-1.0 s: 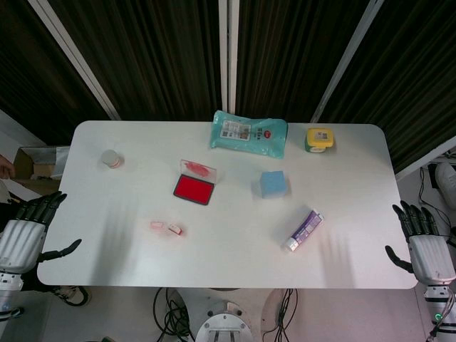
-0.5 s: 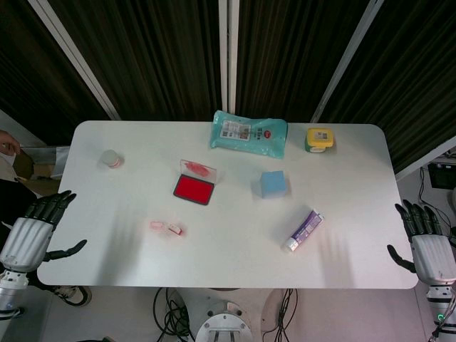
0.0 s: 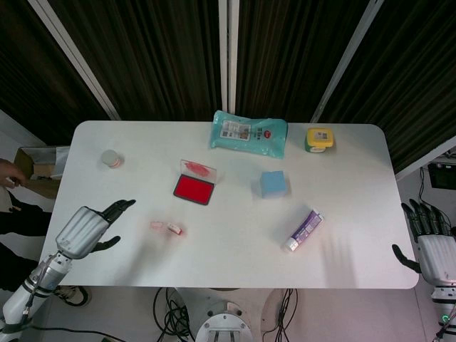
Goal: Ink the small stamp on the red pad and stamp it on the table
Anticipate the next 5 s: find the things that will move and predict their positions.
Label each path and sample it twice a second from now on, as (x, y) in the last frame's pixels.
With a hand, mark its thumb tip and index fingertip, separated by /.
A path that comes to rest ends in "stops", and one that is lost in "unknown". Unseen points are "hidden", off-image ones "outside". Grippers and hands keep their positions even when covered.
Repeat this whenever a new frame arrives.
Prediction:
small white and red stamp: (175, 229) (175, 229) (175, 229) (175, 229) (175, 229) (175, 229) (179, 223) (191, 194) (195, 185) (196, 187) (186, 189)
left robot hand: (119, 237)/(135, 201) (148, 239)/(170, 213) (159, 240)/(179, 219) (167, 238)/(183, 222) (171, 236)/(182, 223) (173, 233)/(181, 224) (178, 227)/(183, 217) (190, 198)/(195, 188) (195, 189)/(198, 179) (195, 191)/(199, 181) (186, 193)/(189, 183)
right robot hand: (394, 245)/(403, 204) (399, 245)/(409, 204) (399, 246)/(408, 204) (399, 246)/(409, 204) (400, 247)/(409, 205) (400, 247)/(409, 205) (399, 247)/(407, 205) (400, 246)/(409, 204) (403, 246)/(412, 204) stops

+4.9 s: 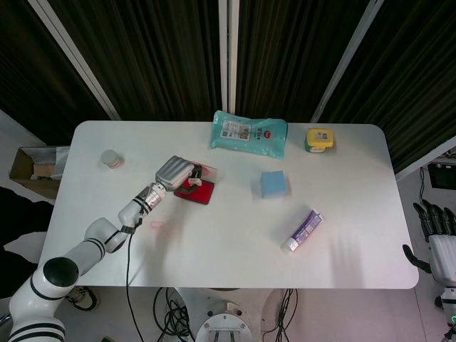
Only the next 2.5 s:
small white and red stamp: (195, 182) (148, 214) (152, 226) (154, 226) stops
left robot hand: (195, 187)/(198, 177) (148, 217)/(150, 209) (152, 229)/(155, 221) (153, 228)/(159, 219) (152, 228)/(161, 217) (140, 228)/(152, 213)

